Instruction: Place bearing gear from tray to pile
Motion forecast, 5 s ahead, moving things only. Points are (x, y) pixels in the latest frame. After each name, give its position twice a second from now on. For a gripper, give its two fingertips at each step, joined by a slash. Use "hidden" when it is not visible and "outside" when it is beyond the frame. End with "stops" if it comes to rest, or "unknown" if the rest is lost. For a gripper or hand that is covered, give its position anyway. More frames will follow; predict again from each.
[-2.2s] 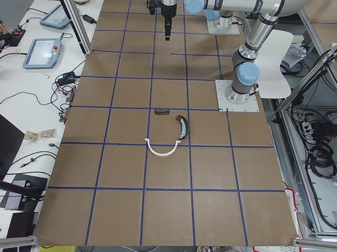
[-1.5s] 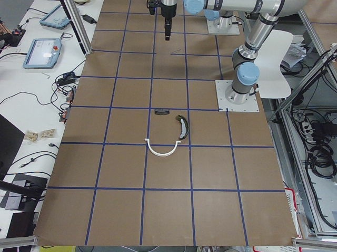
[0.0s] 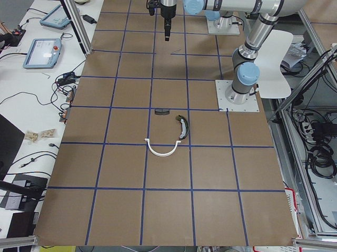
robot's left gripper: (167, 41)/(167, 31) (167, 41)/(167, 31) (166, 40)/(166, 30) (165, 43)/(166, 32) (166, 53)/(167, 42) (168, 59)/(168, 49) (171, 66)/(171, 56) (175, 72)/(176, 62) (175, 66)/(177, 57) (167, 61)/(170, 52) (167, 61)/(169, 52)
robot's right gripper: outside outside (156, 7)/(157, 5) (155, 30)/(157, 28) (163, 49)/(164, 48) (165, 54)/(167, 51) (156, 39)/(160, 33) (155, 11)/(158, 6) outside outside outside

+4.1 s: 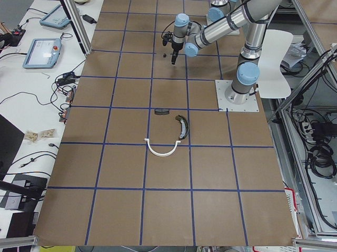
small black bearing gear: (165, 55) (165, 55) (165, 55) (165, 55) (165, 55) (163, 55) (159, 55) (154, 71) (151, 91) (155, 114) (157, 120)
robot's left gripper: (173, 64)/(176, 56) (167, 61)/(169, 52) (167, 61)/(170, 52) (164, 59)/(167, 51) (165, 59)/(167, 52) (165, 58)/(166, 55) (160, 56)/(160, 54) (152, 63)/(153, 61) (150, 93)/(150, 91) (155, 116)/(156, 114) (156, 121)/(157, 116)
robot's right gripper: outside outside outside outside outside outside outside outside outside outside (156, 20)/(157, 19)

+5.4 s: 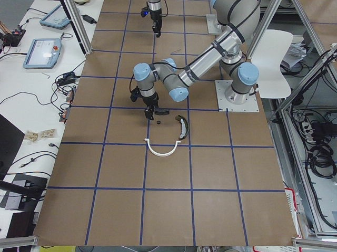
small black bearing gear: (158, 36) hidden hidden hidden (164, 57) (164, 57) (163, 56) (160, 54) (157, 65) (152, 85) (150, 101)
robot's left gripper: (152, 120)/(157, 109) (149, 107)/(153, 96) (151, 87)/(152, 76) (157, 70)/(157, 60) (163, 57)/(162, 47) (165, 58)/(165, 50) (165, 60)/(165, 54) (162, 57)/(162, 55) (154, 57)/(154, 54) (151, 78)/(152, 76) (151, 111)/(152, 108)
robot's right gripper: (159, 37)/(160, 36) (165, 52)/(166, 50) (162, 51)/(164, 48) (153, 27)/(157, 21) (162, 1)/outside outside stops

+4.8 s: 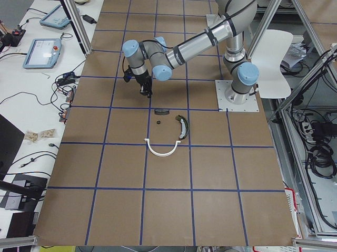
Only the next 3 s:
small black bearing gear: (150, 97) (152, 108) (154, 120) (155, 126) stops
robot's left gripper: (150, 98)/(151, 95) (154, 126)/(155, 122) (155, 129)/(157, 124) (148, 126)/(153, 114) (146, 90)/(150, 77) (156, 46)/(155, 35) (163, 36)/(163, 25)

